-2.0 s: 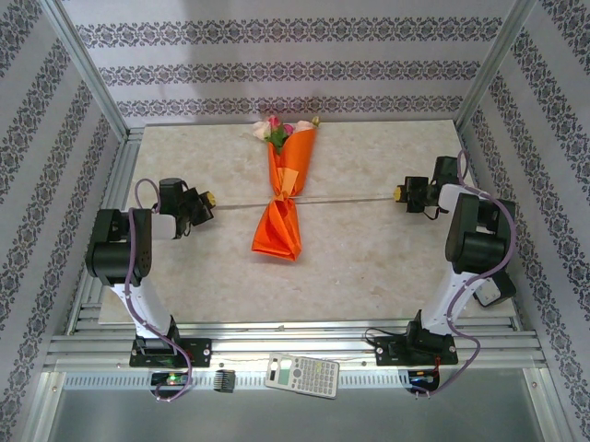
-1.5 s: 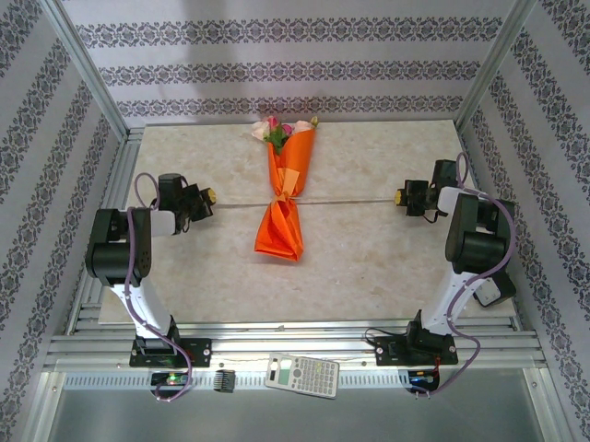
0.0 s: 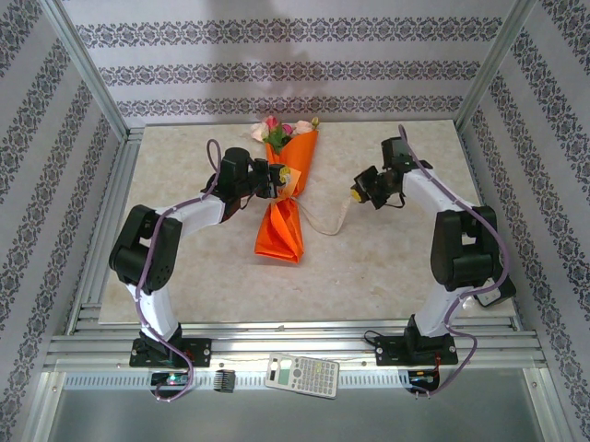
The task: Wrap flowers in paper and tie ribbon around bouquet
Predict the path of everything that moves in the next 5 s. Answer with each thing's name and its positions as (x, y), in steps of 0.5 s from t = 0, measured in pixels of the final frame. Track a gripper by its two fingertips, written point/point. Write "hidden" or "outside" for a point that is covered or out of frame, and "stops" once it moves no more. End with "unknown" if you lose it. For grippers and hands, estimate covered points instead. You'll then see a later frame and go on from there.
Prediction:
cream ribbon: (313, 213) (305, 224) (328, 228) (328, 228) (318, 202) (298, 187) (284, 186) (276, 195) (272, 197) stops
robot's left gripper: (288, 171)/(288, 171) (289, 172)/(289, 172) (290, 167)/(290, 167) (293, 163)/(293, 163) (300, 164)/(300, 164) (305, 178)/(305, 177) (308, 202)/(308, 202) (309, 198)/(309, 198) (310, 199)/(310, 199) (293, 171)/(294, 170) (275, 164)/(275, 164)
robot's right gripper: (353, 195)/(353, 195) (330, 229)/(340, 240) (383, 190)/(393, 205) (379, 202)/(381, 205) (361, 158)/(361, 158) (272, 111)/(273, 111) (240, 146)/(240, 146) (218, 185)/(220, 186) (226, 161)/(238, 165) (306, 143)/(319, 150) (261, 186)/(269, 189)

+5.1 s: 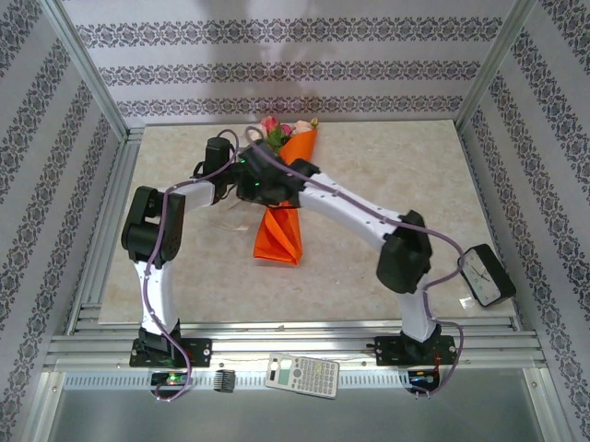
cream ribbon: (268, 197) (277, 194) (277, 194) (274, 194) (267, 193) (260, 194) (257, 192) (257, 192) (268, 193) (268, 194) (286, 186)
robot's right gripper: (244, 191)/(252, 193) (232, 216)/(246, 219) (242, 220)/(255, 224) (246, 220)/(246, 220) (215, 188)/(215, 188) (220, 192)/(220, 192) (200, 189)/(200, 189) (200, 192)/(200, 192) (233, 201)/(233, 201) (240, 190)/(240, 190) (305, 168)/(305, 168)

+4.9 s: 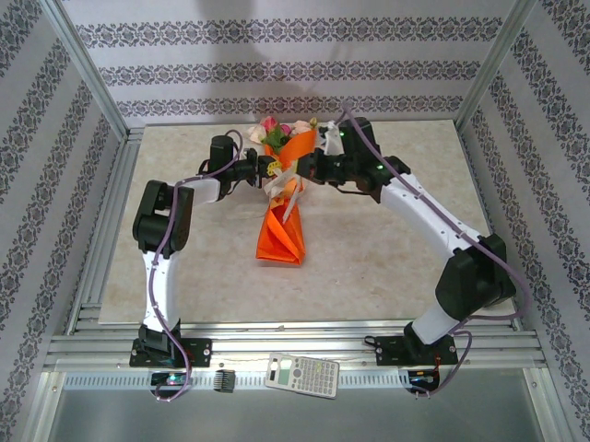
cream ribbon: (284, 187) (292, 182) (283, 184) (279, 186) (290, 183) (298, 196) (302, 203) stops
robot's left gripper: (280, 164)/(280, 164) (277, 165)/(277, 165) (276, 166)/(276, 166) (276, 167)/(276, 167) (276, 168)/(276, 168) (275, 172)/(275, 172) (279, 177)/(279, 177) stops
robot's right gripper: (294, 170)/(294, 170) (330, 162)/(330, 163) (285, 158)/(285, 158) (261, 158)/(261, 158) (318, 167)/(318, 167) (343, 193)/(345, 195) (322, 192)/(329, 199) (299, 184)/(303, 193) (294, 182)/(297, 188) (295, 189)/(299, 201) (291, 190)/(291, 203)

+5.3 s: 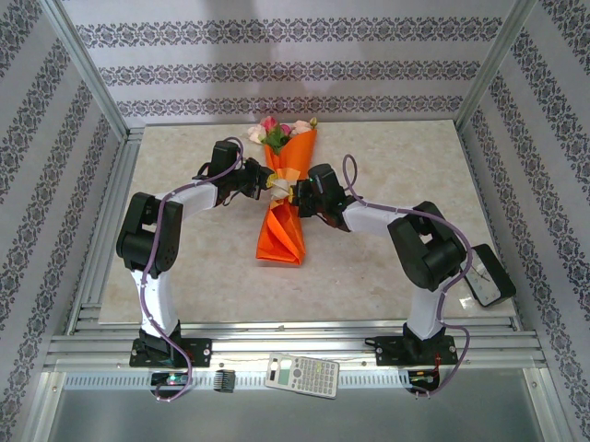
robot's left gripper: (276, 177)/(276, 177) (276, 177)/(276, 177) (275, 179)/(275, 179) (272, 178)/(272, 178) (269, 179)/(269, 179) (269, 185)/(269, 185) (269, 184)/(269, 184) (269, 184)/(269, 184) (270, 182)/(270, 182) (265, 195)/(268, 187) (249, 187)/(254, 174)
robot's right gripper: (290, 192)/(290, 194) (298, 200)/(298, 201) (299, 188)/(299, 188) (318, 198)/(318, 198) (308, 194)/(308, 194) (308, 189)/(309, 202) (291, 168)/(291, 179) (292, 177)/(293, 188) (295, 182)/(295, 182) (294, 192)/(294, 193) (294, 195)/(294, 195)

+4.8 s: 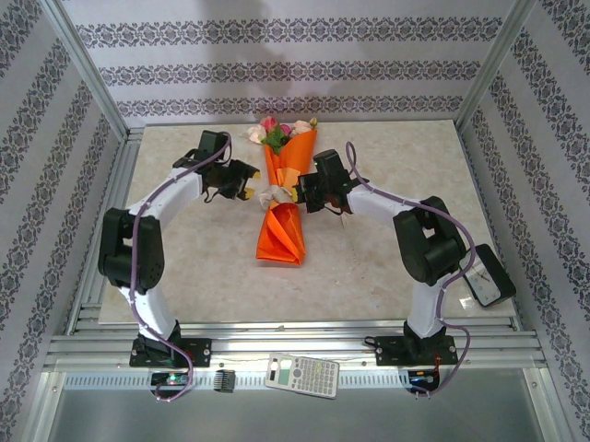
robot's left gripper: (253, 190)/(258, 178) (282, 191)/(287, 177) (291, 194)/(296, 179) (284, 192)/(290, 176) (283, 198)/(289, 182) (281, 209)/(286, 195) (280, 209)/(281, 207) (279, 207)/(279, 207) (278, 202)/(278, 202) (278, 197)/(278, 197) (278, 195)/(278, 195)
robot's right gripper: (293, 194)/(293, 194) (293, 194)/(293, 194) (295, 192)/(295, 192) (294, 192)/(294, 192) (294, 191)/(294, 191) (294, 196)/(294, 196) (293, 201)/(293, 204) (292, 197)/(294, 208) (288, 193)/(290, 205) (286, 196)/(287, 203) (286, 197)/(286, 197)

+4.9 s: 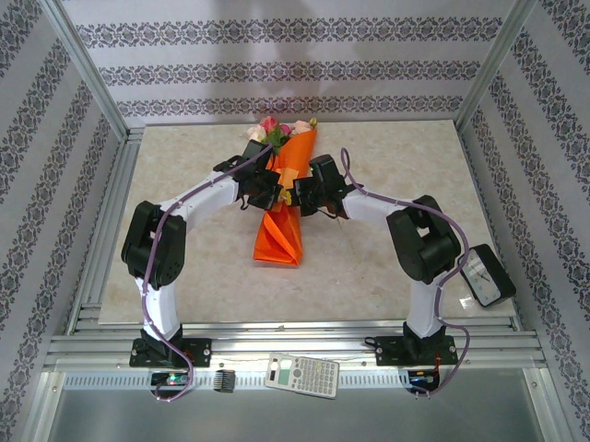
robot's left gripper: (279, 195)/(279, 195) (275, 204)/(278, 191) (280, 199)/(282, 186) (281, 199)/(282, 191) (282, 194)/(282, 194) (280, 193)/(280, 193) (278, 189)/(278, 189) (278, 181)/(278, 181) stops
robot's right gripper: (286, 197)/(286, 198) (285, 191)/(285, 191) (287, 197)/(287, 197) (286, 194)/(286, 194) (288, 191)/(288, 199) (297, 174)/(297, 182) (292, 177)/(292, 187) (290, 178)/(290, 189) (290, 186)/(290, 196) (290, 190)/(290, 195) (291, 183)/(290, 195)

